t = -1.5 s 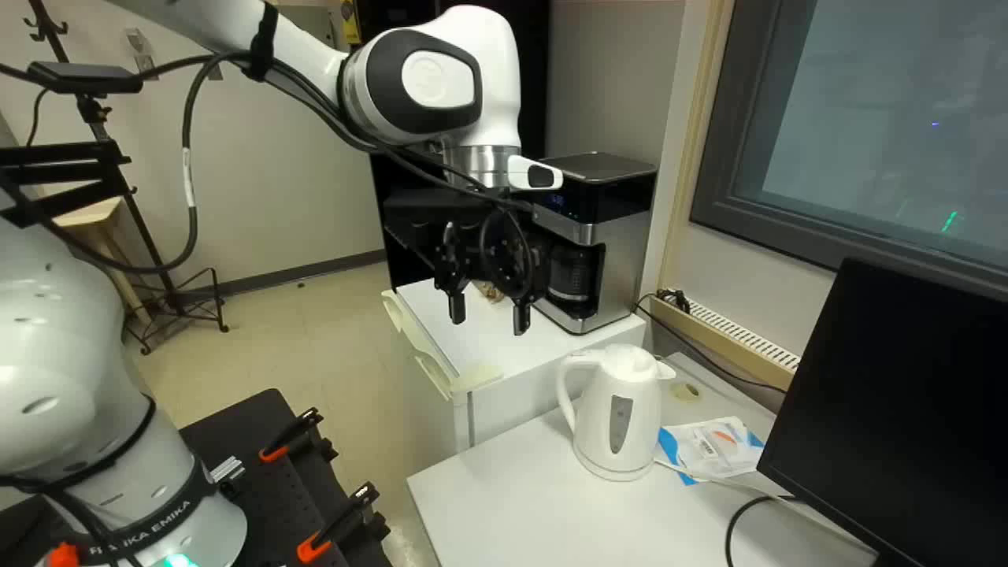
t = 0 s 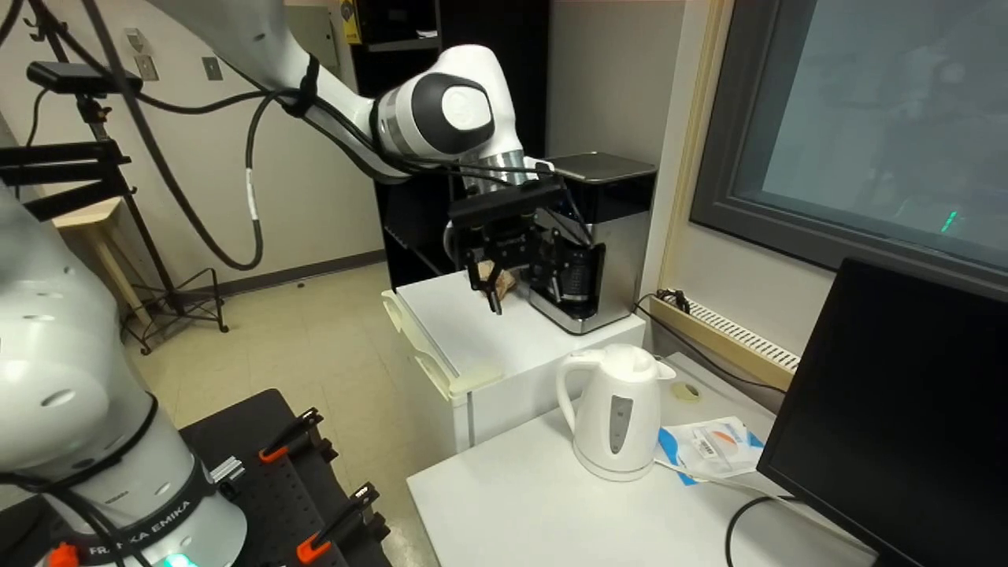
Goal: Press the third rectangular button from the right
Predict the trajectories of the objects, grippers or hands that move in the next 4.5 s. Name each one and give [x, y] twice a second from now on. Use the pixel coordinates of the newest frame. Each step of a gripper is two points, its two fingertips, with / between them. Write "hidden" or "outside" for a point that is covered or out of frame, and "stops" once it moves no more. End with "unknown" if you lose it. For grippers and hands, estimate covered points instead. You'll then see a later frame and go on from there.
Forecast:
gripper: [559, 299]/[505, 313] [560, 277]/[541, 289] [561, 252]/[560, 253] [555, 239]/[555, 240] [548, 231]/[548, 232] [557, 222]/[557, 223] [565, 219]/[564, 221] [564, 223]/[564, 224] [562, 226]/[562, 227] [554, 232]/[554, 234]

